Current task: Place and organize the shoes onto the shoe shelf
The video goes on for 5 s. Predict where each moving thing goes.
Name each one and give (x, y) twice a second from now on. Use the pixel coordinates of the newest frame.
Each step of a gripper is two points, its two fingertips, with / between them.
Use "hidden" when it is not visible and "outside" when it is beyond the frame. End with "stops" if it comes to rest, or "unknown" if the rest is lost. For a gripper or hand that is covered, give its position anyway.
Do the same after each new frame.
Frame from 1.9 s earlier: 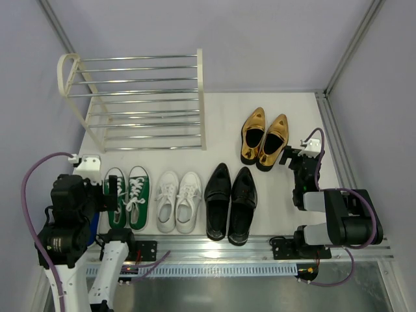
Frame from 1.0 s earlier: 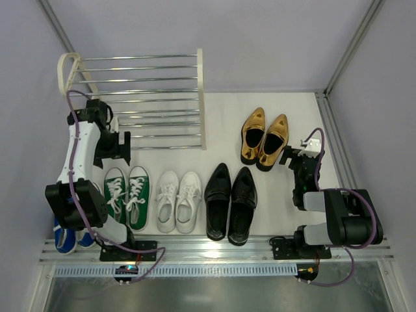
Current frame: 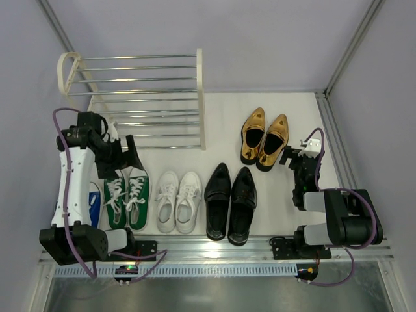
blue sneaker (left foot): (66, 221) (66, 221) (66, 221) (66, 221) (66, 221) (66, 221) (66, 221) (67, 220) (67, 220) (72, 204) (92, 177)
blue sneaker (right foot): (89, 214) (89, 214) (89, 214) (89, 214) (89, 214) (89, 214) (88, 214) (85, 214) (85, 214) (95, 201) (114, 176)
left gripper: (101, 144)/(130, 135) (104, 164)/(130, 167) (101, 176)/(126, 185) (49, 175)/(80, 176) (53, 205)/(83, 205) (49, 211)/(78, 211) (56, 215)/(82, 213) (70, 217)/(78, 216) (70, 217)/(77, 216) (76, 202)/(83, 202) (95, 176)/(102, 177)

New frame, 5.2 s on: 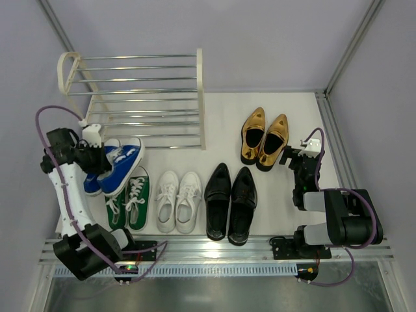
blue sneaker (left foot): (102, 168) (113, 163) (115, 155) (111, 143) (110, 142) (104, 131) (109, 130) (116, 129) (115, 119) stops
blue sneaker (right foot): (122, 167) (133, 161) (135, 152) (131, 140) (129, 138) (126, 127) (129, 127) (135, 127) (133, 119) stops
cream shoe shelf with metal bars: (135, 100) (135, 100) (135, 100) (135, 100) (134, 100) (133, 100) (134, 97) (134, 97) (136, 91) stops
left gripper: (104, 166)/(110, 168) (118, 161)/(124, 162) (121, 158)/(127, 158) (118, 149)/(124, 149) (118, 147)/(124, 147) (114, 135)/(120, 135) (117, 133)/(123, 133) (122, 133)/(127, 134) (120, 125)/(126, 126) (119, 122)/(127, 124) (107, 120)/(127, 122)

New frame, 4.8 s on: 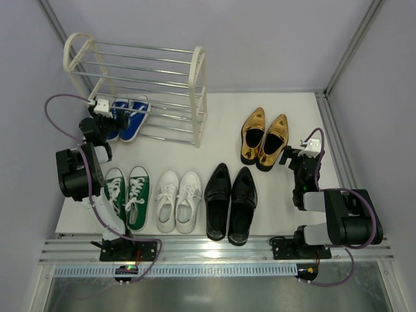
green sneaker (left foot): (116, 198) (116, 198) (116, 198) (116, 198) (116, 198) (118, 188) (125, 172) (135, 153) (150, 135) (154, 132) (160, 132)
green sneaker (right foot): (138, 198) (138, 198) (138, 198) (138, 198) (136, 198) (138, 190) (145, 174) (155, 155) (168, 138) (172, 135) (177, 138)
cream shoe shelf with metal bars: (138, 90) (138, 90) (138, 90) (138, 90) (138, 90) (138, 90) (138, 90) (138, 90) (141, 84) (144, 80) (144, 80)
left gripper: (109, 114)/(128, 117) (103, 131)/(124, 134) (107, 155)/(128, 160) (115, 183)/(133, 187) (119, 193)/(127, 195) (122, 188)/(128, 189) (129, 175)/(135, 176) (139, 154)/(144, 155) (153, 135)/(158, 137) (155, 132)/(162, 134) (153, 129)/(170, 132)

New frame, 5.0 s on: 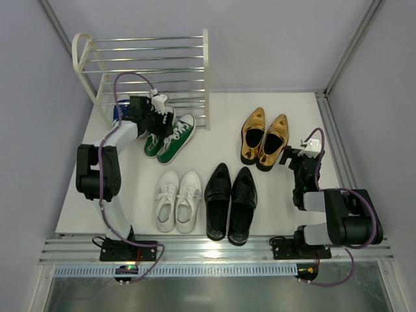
green sneaker (left foot): (160, 132) (160, 132) (160, 132) (160, 131) (158, 129) (159, 113) (162, 107) (166, 106) stops
green sneaker (right foot): (177, 138) (177, 138) (177, 138) (176, 138) (175, 134) (177, 116) (181, 109) (185, 107) stops
cream shoe shelf with metal bars: (144, 80) (144, 80) (144, 80) (144, 80) (144, 80) (144, 80) (147, 76) (149, 71) stops
left gripper: (153, 129)/(170, 131) (150, 133)/(166, 141) (155, 137)/(168, 142) (159, 138)/(164, 142) (158, 136)/(163, 139) (164, 120)/(169, 121) (168, 113)/(173, 114) (162, 105)/(180, 106) (149, 95)/(172, 95) (139, 105)/(162, 101) (163, 106)/(183, 102)

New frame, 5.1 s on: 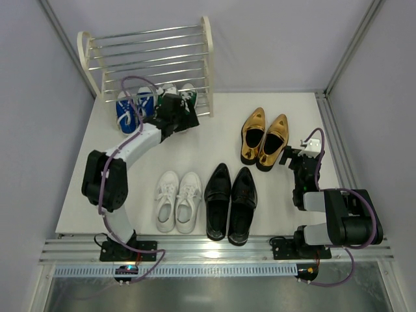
left gripper: (172, 106)/(192, 101) (171, 117)/(192, 112) (158, 123)/(194, 121) (161, 112)/(194, 111) (164, 101)/(195, 102) (166, 96)/(191, 97) (171, 97)/(188, 99) (176, 96)/(196, 98) (173, 89)/(197, 91) (167, 86)/(195, 84) (165, 121)/(202, 119)

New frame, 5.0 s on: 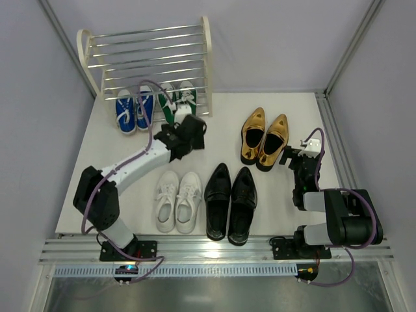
white sneaker (left foot): (167, 201) (167, 201) (167, 202) (169, 202) (167, 201) (154, 182) (121, 117) (120, 90) (118, 86) (119, 79) (119, 79)
white sneaker (right foot): (188, 202) (188, 202) (189, 202) (189, 202) (189, 199) (178, 179) (147, 114) (143, 86) (140, 85) (139, 77) (140, 78)
left gripper: (165, 125)/(203, 123) (150, 179)/(189, 175) (157, 192)/(187, 190) (164, 189)/(197, 189) (174, 205)/(183, 205) (163, 186)/(171, 186) (131, 119)/(139, 119) (129, 93)/(136, 93) (127, 89)/(134, 89) (126, 80)/(133, 80) (106, 63)/(132, 60)

